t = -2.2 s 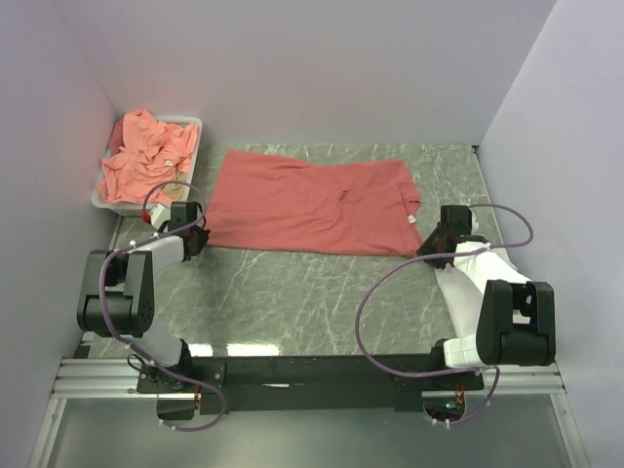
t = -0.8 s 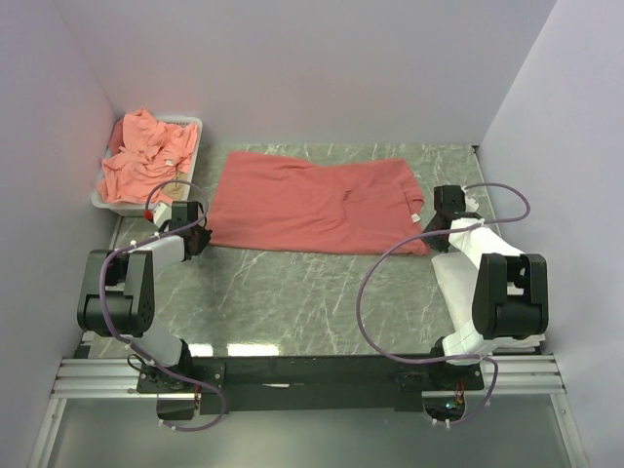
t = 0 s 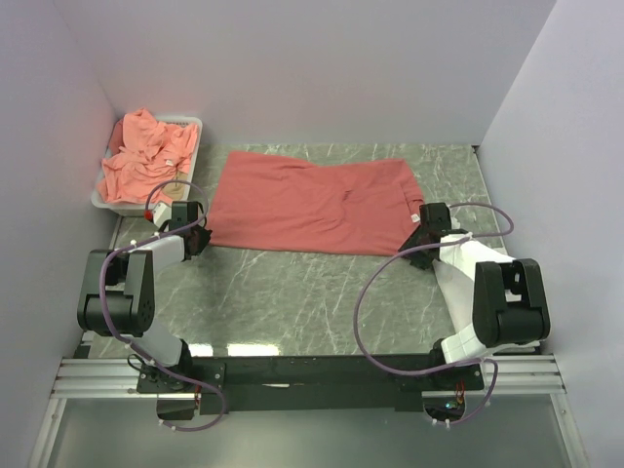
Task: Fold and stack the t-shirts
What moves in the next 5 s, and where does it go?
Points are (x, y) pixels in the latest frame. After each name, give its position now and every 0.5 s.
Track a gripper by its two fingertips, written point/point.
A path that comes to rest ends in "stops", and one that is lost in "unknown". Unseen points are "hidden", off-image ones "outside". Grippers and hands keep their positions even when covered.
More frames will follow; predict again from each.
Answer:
red t-shirt: (313, 205) (313, 205) (313, 205) (309, 210) (305, 235) (294, 244) (299, 234) (311, 178) (314, 139) (311, 203) (309, 218)
robot's left gripper: (205, 239)/(205, 239) (204, 240)/(204, 240) (204, 240)/(204, 240) (197, 244)/(197, 244) (180, 262)/(180, 262) (139, 214)/(139, 214) (129, 174)/(129, 174) (165, 93)/(165, 93) (162, 113)/(162, 113) (192, 234)/(192, 234) (183, 257)/(183, 257)
robot's right gripper: (403, 254)/(412, 262) (410, 249)/(420, 258) (412, 247)/(421, 255) (417, 250)/(417, 250) (421, 260)/(421, 260) (453, 220)/(453, 220) (467, 190)/(467, 190) (440, 95)/(440, 95) (427, 133)/(427, 133) (404, 238)/(404, 238) (405, 273)/(405, 273)

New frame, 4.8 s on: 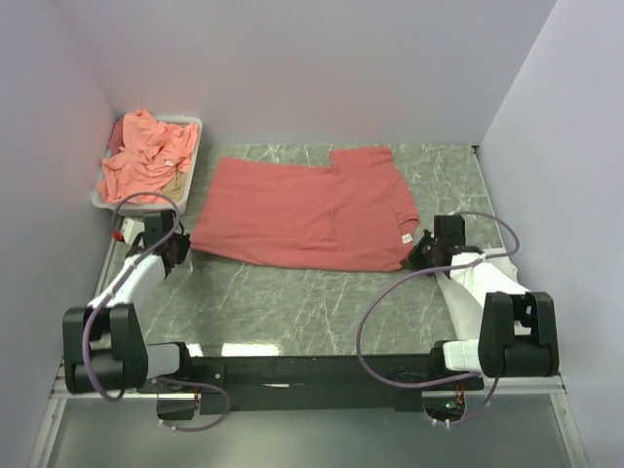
red t-shirt: (310, 214) (307, 223) (307, 233) stops
robot's left gripper: (185, 245)/(185, 245) (180, 265)/(180, 265) (175, 279)/(178, 272) (171, 217)/(180, 202) (204, 179)/(211, 174) (210, 175)/(217, 171) (214, 177)/(220, 173) (217, 178)/(220, 175) stops
robot's right gripper: (403, 262)/(403, 262) (409, 274)/(409, 274) (410, 280)/(418, 288) (404, 223)/(423, 236) (390, 180)/(407, 190) (386, 177)/(402, 185) (382, 175)/(398, 183) (380, 179)/(395, 187) (379, 177)/(394, 185) (381, 173)/(395, 181) (388, 176)/(399, 183)

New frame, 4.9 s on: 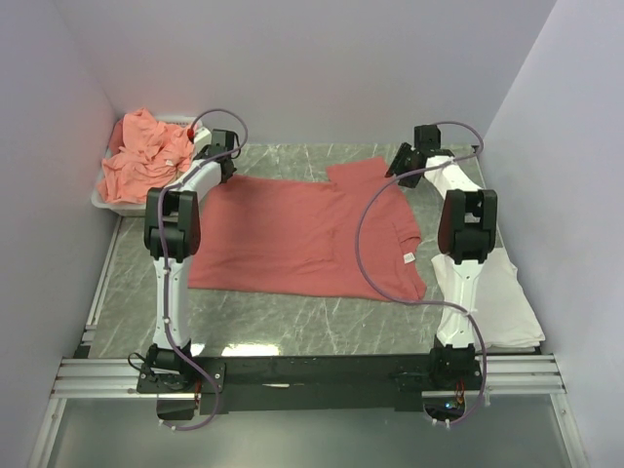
red t-shirt: (306, 235) (306, 235) (306, 235) (306, 235) (304, 234) (304, 236) (303, 242) (302, 247) (302, 251) stops
robot's left gripper: (220, 177)/(220, 177) (222, 173)/(222, 173) (224, 173)/(224, 173) (223, 174)/(223, 174) (216, 166)/(216, 166) (208, 175)/(208, 175) (201, 185)/(201, 185) (197, 198)/(197, 198) (193, 206)/(193, 206) (192, 217)/(192, 217) (189, 232)/(192, 228)
robot's right gripper: (387, 176)/(399, 183) (394, 184)/(405, 190) (393, 186)/(400, 191) (395, 190)/(395, 190) (403, 178)/(403, 178) (407, 190)/(407, 190) (412, 198)/(412, 198) (412, 215)/(412, 215) (411, 227)/(411, 227) (411, 234)/(411, 234) (406, 247)/(412, 251)

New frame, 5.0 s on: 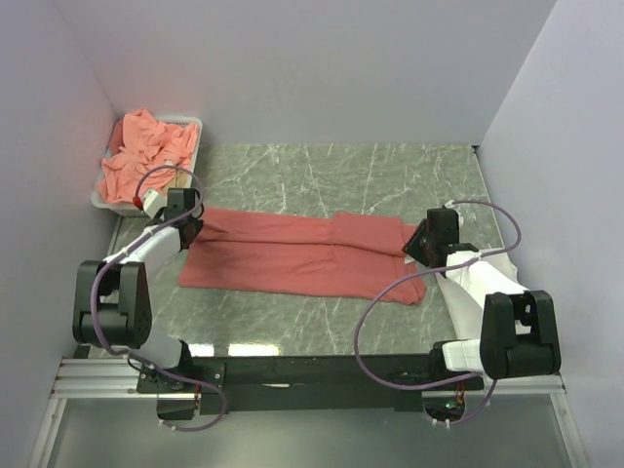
robot's left gripper: (188, 233)/(192, 228) (203, 212)/(209, 205) (262, 203)/(268, 198) (271, 204)/(277, 200) (270, 206)/(276, 202) (261, 215)/(267, 211) (245, 214)/(250, 209) (234, 220)/(238, 216) (226, 220)/(229, 216) (223, 227)/(226, 224) (222, 236)/(225, 233)
robot's right gripper: (405, 247)/(413, 252) (397, 215)/(409, 222) (394, 214)/(406, 220) (391, 221)/(400, 226) (392, 221)/(392, 221) (385, 226)/(385, 226) (387, 259)/(387, 259) (391, 272)/(391, 272) (396, 274)/(396, 274) (398, 273)/(398, 273) (394, 270)/(402, 275)

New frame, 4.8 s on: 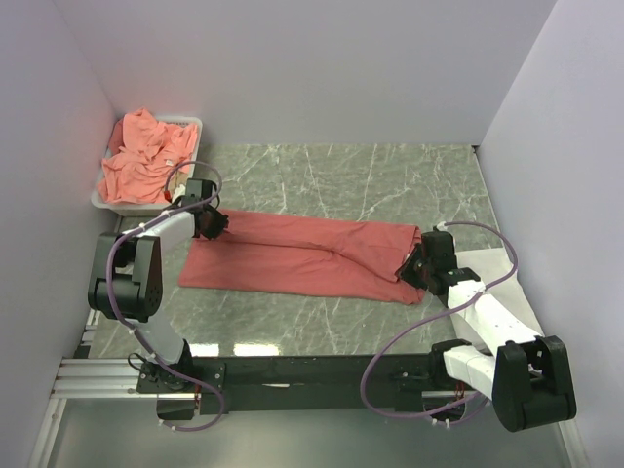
robot's left gripper: (223, 230)/(226, 227) (221, 238)/(224, 235) (220, 247)/(222, 244) (212, 244)/(216, 239) (203, 242)/(209, 234) (202, 241)/(206, 237) (201, 231)/(201, 231) (196, 248)/(199, 243) (218, 217)/(227, 207) (317, 213)/(329, 211) (338, 231)/(349, 230)
robot's right gripper: (397, 272)/(399, 273) (393, 266)/(403, 272) (368, 245)/(378, 249) (317, 226)/(326, 227) (312, 248)/(317, 248) (311, 253)/(315, 253) (311, 253)/(315, 253) (309, 254)/(314, 254) (350, 214)/(365, 218) (401, 265)/(414, 272) (400, 268)/(411, 274)

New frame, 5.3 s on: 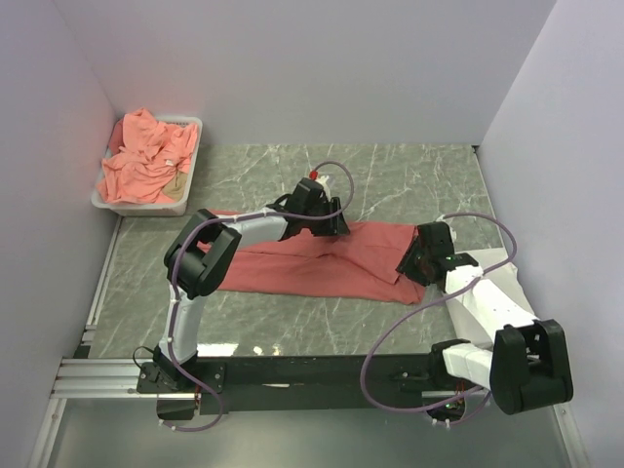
robot's left gripper: (338, 234)/(349, 233) (342, 237)/(351, 237) (346, 239)/(348, 239) (345, 235)/(345, 235) (337, 247)/(338, 247) (335, 251)/(335, 251) (335, 253)/(336, 253) (336, 254)/(336, 254) (330, 255)/(337, 255) (330, 237)/(331, 237) (335, 256)/(335, 256)
robot's right gripper: (398, 269)/(408, 275) (397, 267)/(405, 272) (399, 268)/(401, 270) (403, 265)/(403, 265) (405, 261)/(405, 261) (392, 273)/(392, 273) (396, 283)/(396, 283) (400, 280)/(400, 280) (395, 283)/(403, 287) (387, 271)/(394, 275) (380, 281)/(386, 284)

